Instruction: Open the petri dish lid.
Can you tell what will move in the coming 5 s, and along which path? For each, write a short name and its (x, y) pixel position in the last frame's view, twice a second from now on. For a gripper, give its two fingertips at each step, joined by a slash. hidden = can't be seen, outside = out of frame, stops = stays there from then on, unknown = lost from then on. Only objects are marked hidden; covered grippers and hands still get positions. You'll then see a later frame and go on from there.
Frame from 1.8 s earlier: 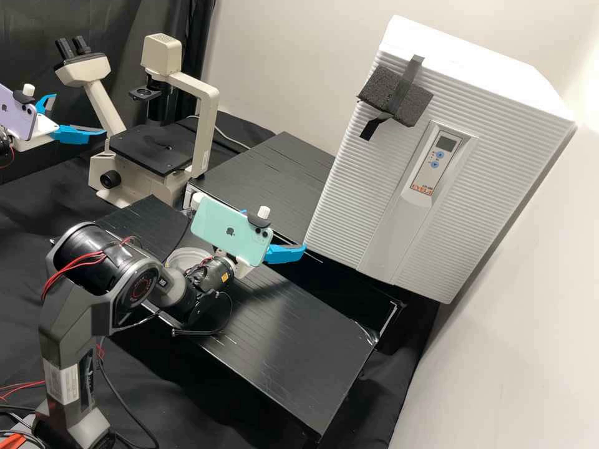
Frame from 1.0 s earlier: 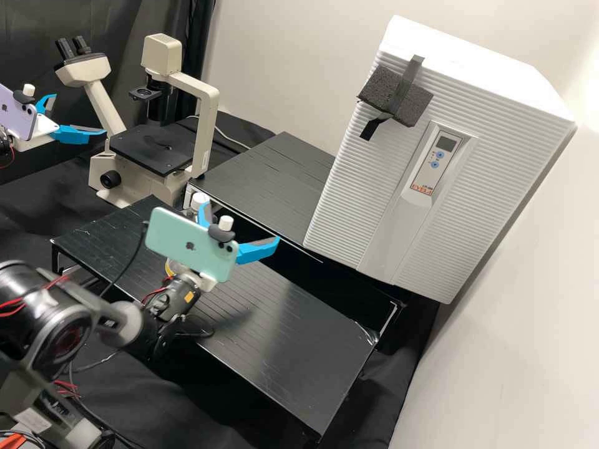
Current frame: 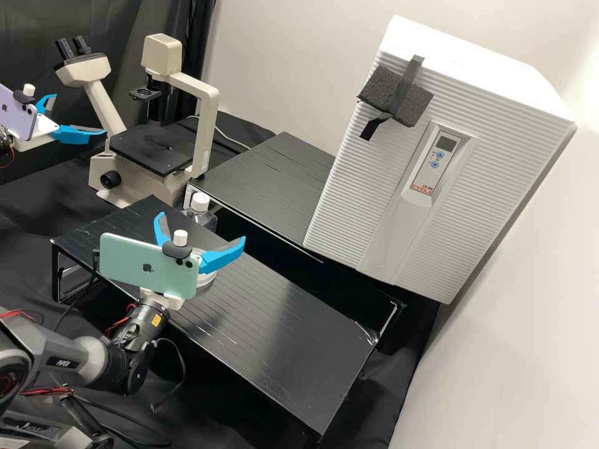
clear petri dish lid: (192, 265) (192, 265) (192, 265) (192, 265) (192, 265) (192, 264) (193, 264) (197, 265) (204, 265) stops
clear petri dish base: (192, 270) (192, 270) (192, 270) (192, 270) (192, 270) (192, 270) (193, 269) (197, 269) (203, 270) stops
robot's right gripper: (240, 246)/(162, 223) (231, 248)/(152, 230) (229, 254)/(150, 239) (230, 261)/(152, 245) (233, 262)/(155, 244) (234, 264)/(157, 246) (235, 264)/(158, 246) (240, 265)/(165, 245) (252, 266)/(178, 242) (251, 272)/(179, 248) (245, 268)/(188, 248)

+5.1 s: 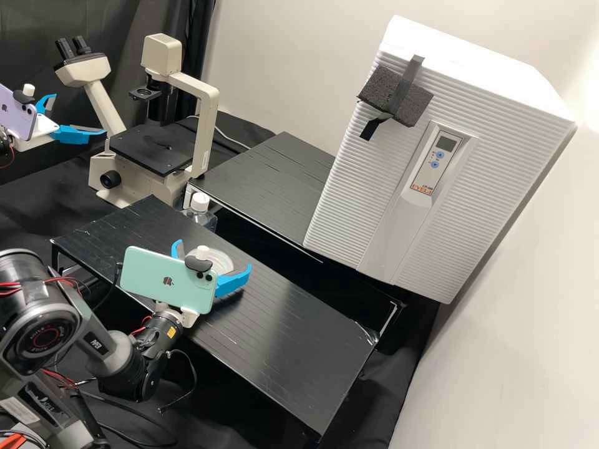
clear petri dish lid: (209, 266) (209, 266) (213, 267) (218, 268) (227, 272) (241, 279) (259, 286) (270, 290) (278, 292) (284, 296) (285, 301)
robot's right gripper: (245, 268)/(188, 248) (244, 267)/(186, 247) (243, 265)/(185, 245) (246, 267)/(189, 246) (251, 268)/(194, 245) (263, 273)/(208, 250) (295, 289)/(251, 257) (291, 287)/(248, 257) (298, 298)/(262, 267) (302, 301)/(269, 270) (294, 290)/(260, 267)

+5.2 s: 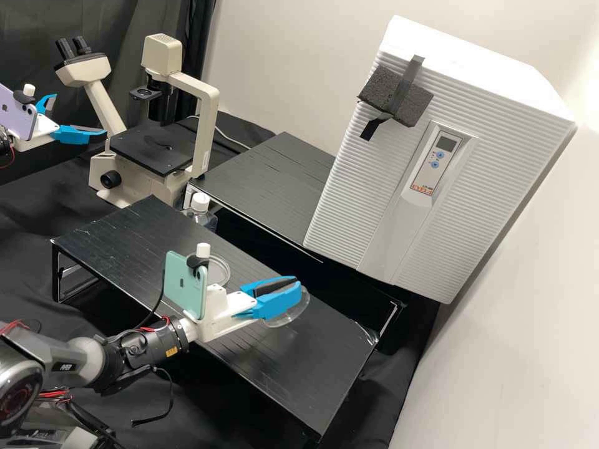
clear petri dish lid: (285, 302) (282, 301) (278, 299) (290, 306) (299, 313) (292, 309) (285, 305) (271, 292) (257, 280) (268, 297) (274, 317)
robot's right gripper: (298, 296)/(266, 274) (302, 299)/(270, 279) (294, 286)/(258, 270) (309, 308)/(279, 288) (315, 317)/(289, 298) (306, 299)/(279, 290) (300, 293)/(271, 287) (293, 286)/(264, 281) (275, 266)/(233, 263) (275, 267)/(233, 263) (272, 263)/(229, 258)

